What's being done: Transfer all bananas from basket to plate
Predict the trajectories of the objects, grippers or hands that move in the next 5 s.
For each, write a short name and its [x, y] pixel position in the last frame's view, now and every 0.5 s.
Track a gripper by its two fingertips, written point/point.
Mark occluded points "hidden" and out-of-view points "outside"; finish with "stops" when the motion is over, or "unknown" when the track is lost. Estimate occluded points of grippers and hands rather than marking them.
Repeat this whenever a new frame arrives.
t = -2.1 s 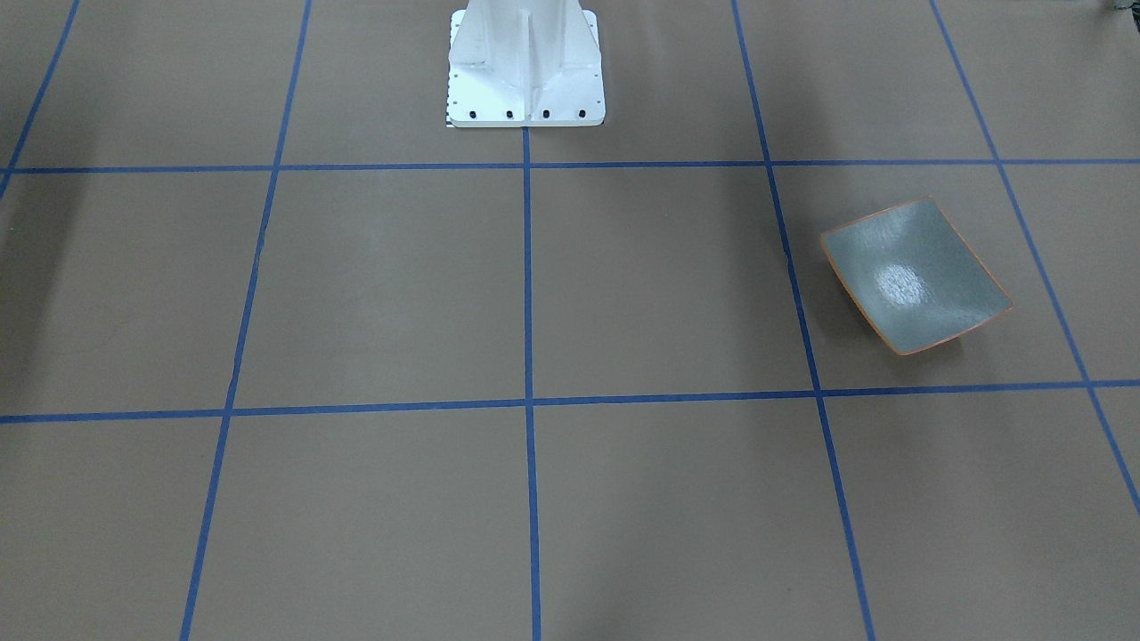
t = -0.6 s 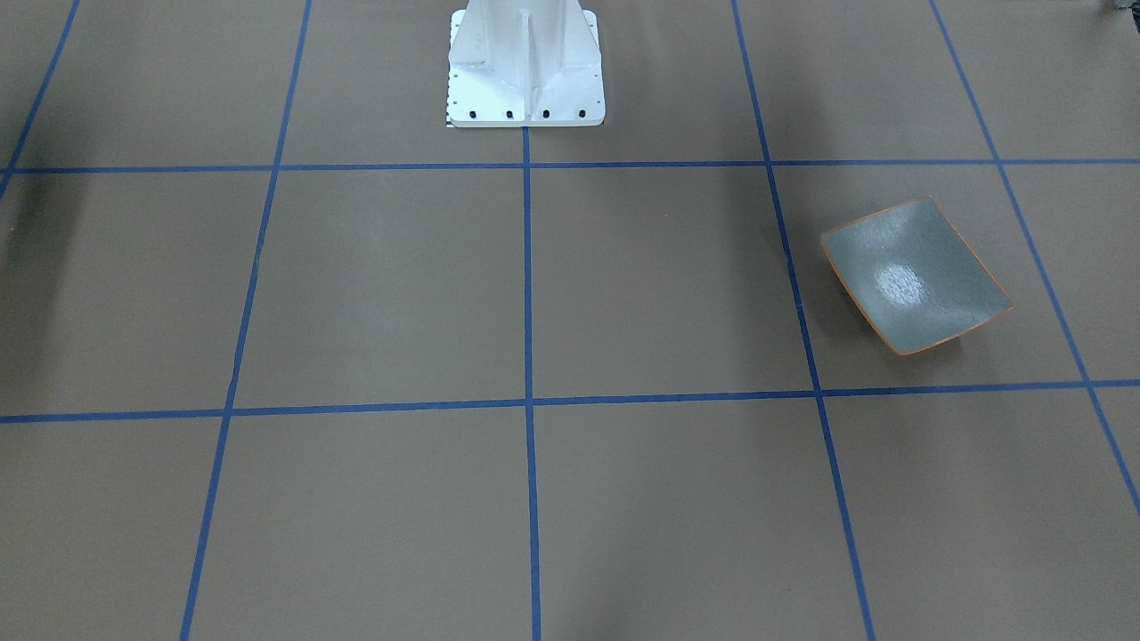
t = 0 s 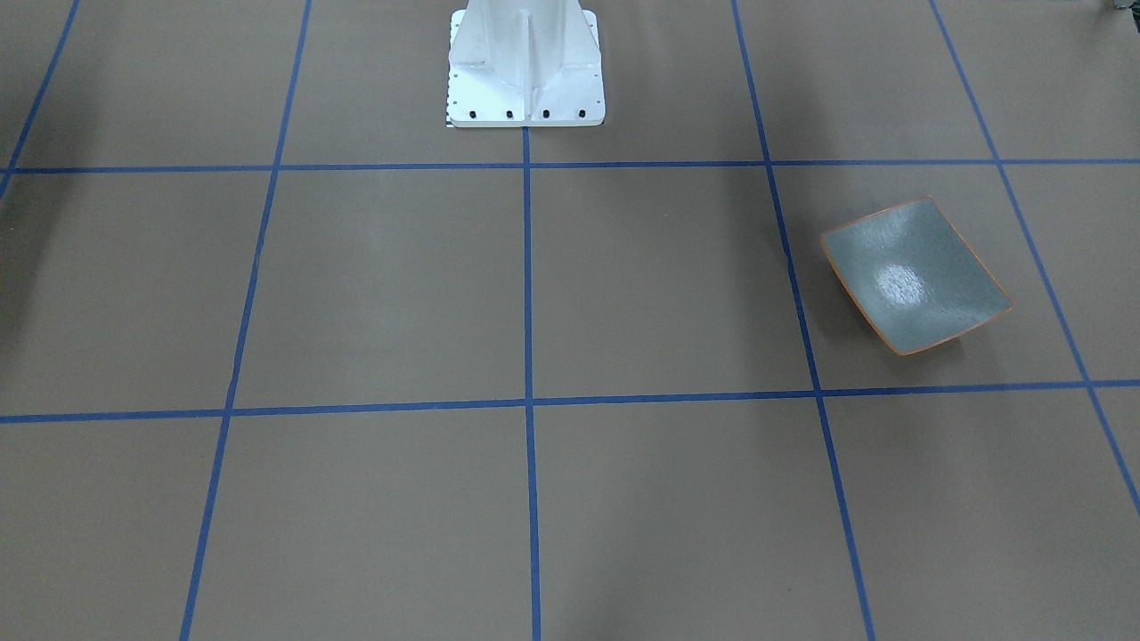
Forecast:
slim yellow banana: hidden hidden hidden hidden hidden hidden [17, 408] [206, 382] [383, 344] [537, 281] [587, 248]
robot's left gripper: outside outside outside outside outside outside outside outside outside [1048, 232]/[994, 202] [944, 226]/[907, 210]
robot's right gripper: outside outside outside outside outside outside outside [242, 362]/[211, 380] [446, 321]/[418, 336] [549, 263]/[521, 278] [615, 198]/[588, 217]

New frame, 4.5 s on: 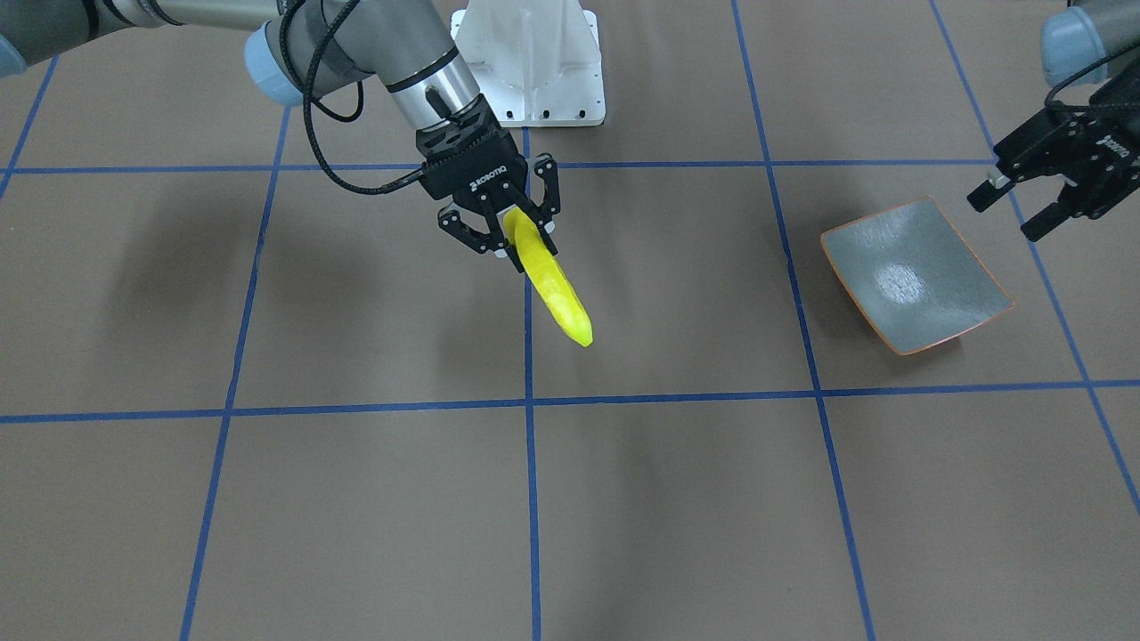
slim yellow banana: [549, 276] [590, 245] [631, 214] [672, 184] [685, 180] [688, 178] [691, 177] [720, 194] [818, 225] [923, 257] [921, 275]
robot's left gripper: [1037, 233]/[984, 203] [939, 225]/[902, 209] [852, 210]/[826, 208] [751, 213]/[721, 215] [722, 197]/[692, 199] [705, 193]/[677, 193] [690, 198]/[677, 198] [715, 213]/[703, 215] [831, 243]/[820, 248] [929, 268]/[916, 274] [956, 297]/[940, 303]
robot's right gripper: [554, 257]/[526, 273] [619, 194]/[592, 213] [658, 157]/[631, 179] [676, 151]/[648, 173] [685, 148]/[657, 171] [691, 144]/[661, 169] [695, 136]/[658, 167] [676, 126]/[608, 186] [534, 249]/[463, 289] [361, 321]/[286, 355] [197, 334]/[118, 369]

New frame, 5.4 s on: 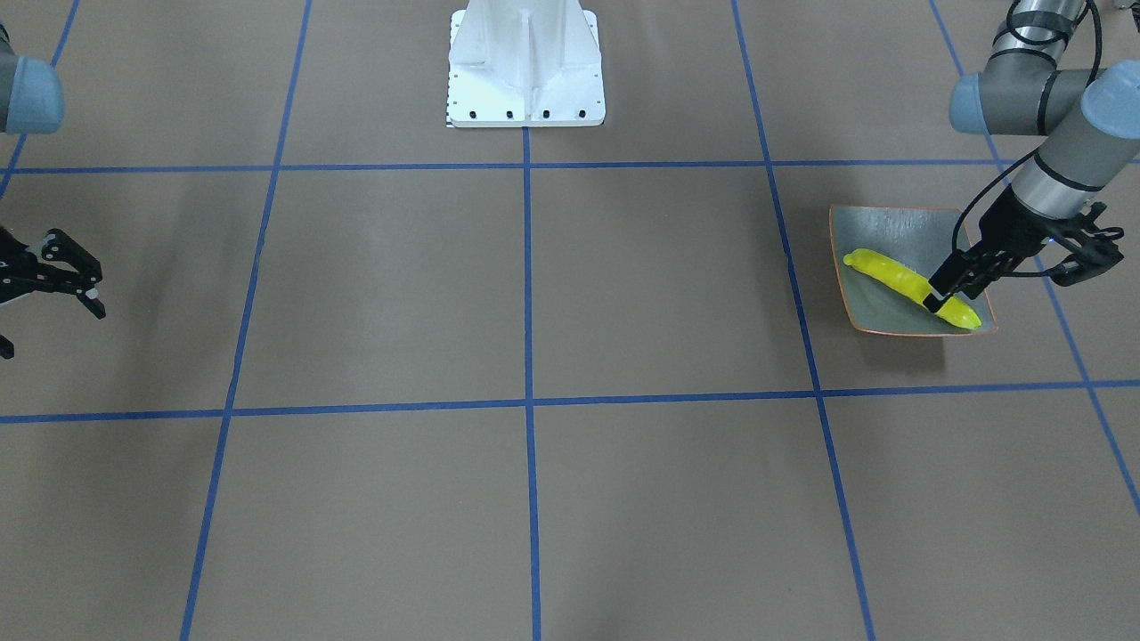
robot's left gripper: [963, 299]/[934, 308] [970, 290]/[926, 299] [968, 280]/[922, 282] [967, 272]/[921, 272] [966, 268]/[919, 267] [966, 267]/[919, 264] [965, 267]/[918, 265] [970, 270]/[922, 267] [970, 270]/[923, 268] [969, 270]/[921, 268] [961, 267]/[911, 260]
robot's right gripper: [107, 325]/[24, 362] outside outside outside outside outside outside outside outside outside outside

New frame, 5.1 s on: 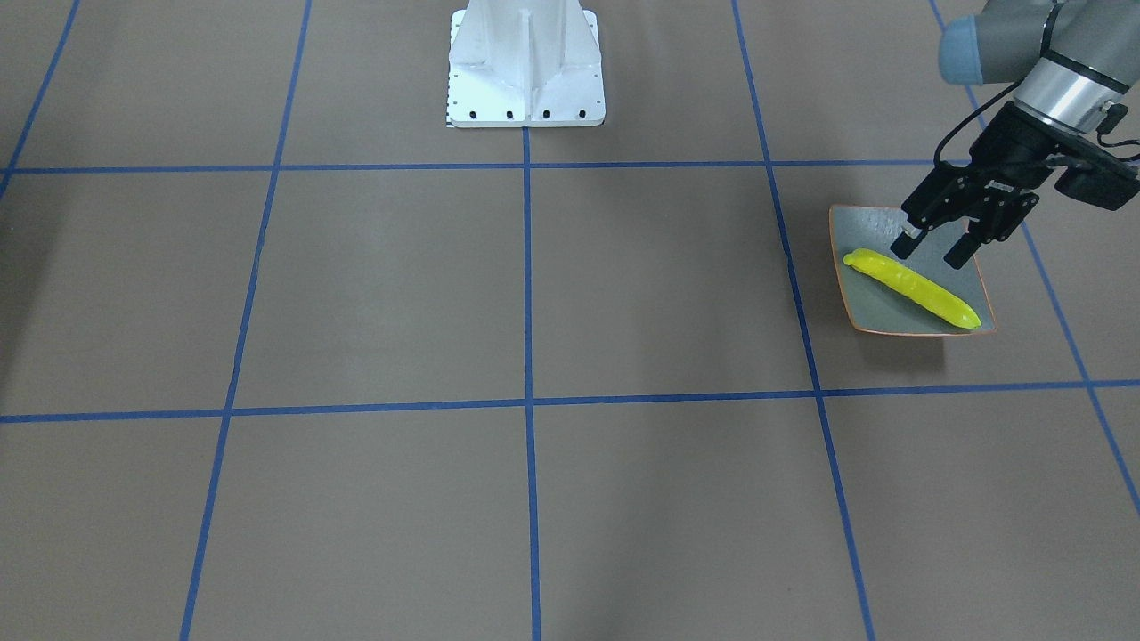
curved yellow banana: hidden [11, 454] [180, 402] [376, 342] [572, 282] [634, 249] [650, 225] [666, 201] [682, 193] [700, 194] [748, 201]
robot's left gripper: [954, 265]/[904, 256] [866, 255]/[822, 235] [800, 237]/[768, 223] [752, 225]/[726, 215] [716, 215]/[695, 211] [684, 205]/[660, 197] [678, 202]/[652, 193] [670, 209]/[647, 199] [659, 215]/[646, 209] [667, 218]/[654, 214] [745, 241]/[733, 239]
robot's right gripper: outside outside [260, 347]/[227, 370] [479, 296]/[448, 319] [607, 230]/[578, 254] [646, 186]/[619, 213] [657, 167]/[632, 195] [665, 150]/[641, 179] [654, 130]/[630, 161] [620, 128]/[563, 197] [459, 244]/[388, 295]

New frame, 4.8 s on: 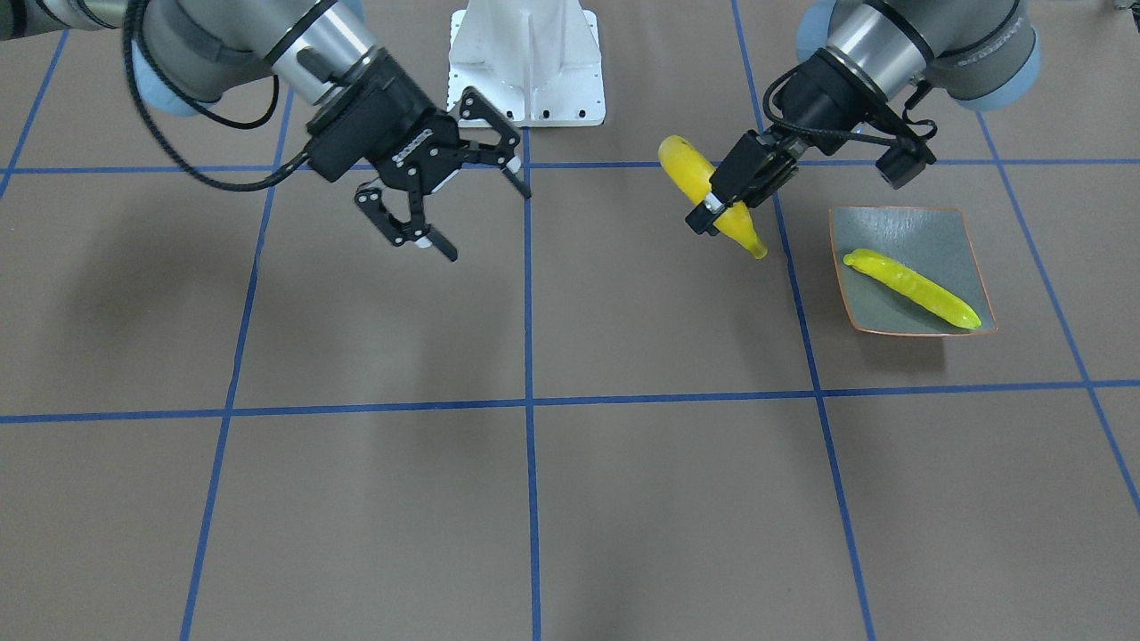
curved yellow banana: [711, 194] [815, 215] [892, 233] [904, 242] [916, 252] [925, 259] [917, 253] stops
robot's left gripper: [706, 229]/[694, 226] [825, 252]/[808, 248] [928, 249]/[902, 242] [965, 257]/[934, 247] [915, 269]/[886, 256] [904, 285]/[877, 271] [915, 293]/[875, 271] [910, 280]/[854, 243] [898, 270]/[842, 231] stops
robot's right gripper: [523, 203]/[456, 260] [331, 296]/[252, 342] [132, 316]/[46, 361] outside outside outside outside outside outside outside outside

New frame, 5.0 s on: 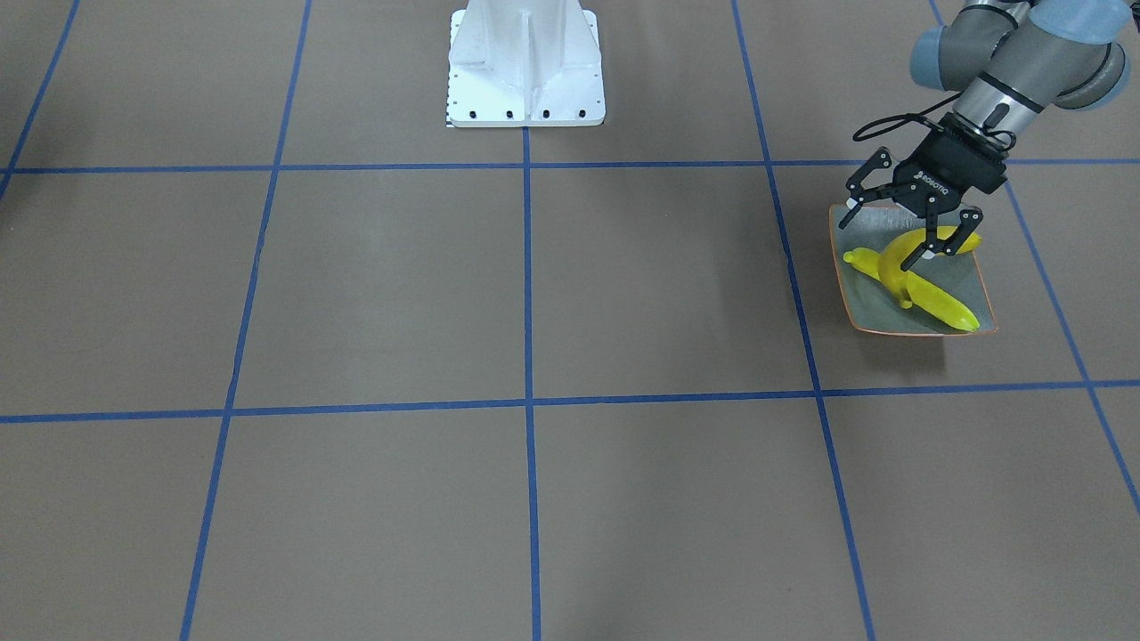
curved yellow banana: hidden hidden hidden hidden hidden hidden hidden hidden hidden [111, 366] [293, 342]
robot's left gripper: [901, 268]/[844, 230] [899, 269]/[841, 230] [897, 270]/[839, 231] [894, 271]/[837, 232] [894, 273]/[836, 233] [894, 272]/[837, 233] [884, 271]/[827, 232] [858, 274]/[802, 236] [777, 267]/[731, 229] [684, 238]/[643, 190] [621, 202]/[579, 139]
robot's right gripper: outside outside outside outside outside outside outside outside outside [154, 417]/[114, 428] [381, 365]/[344, 375]

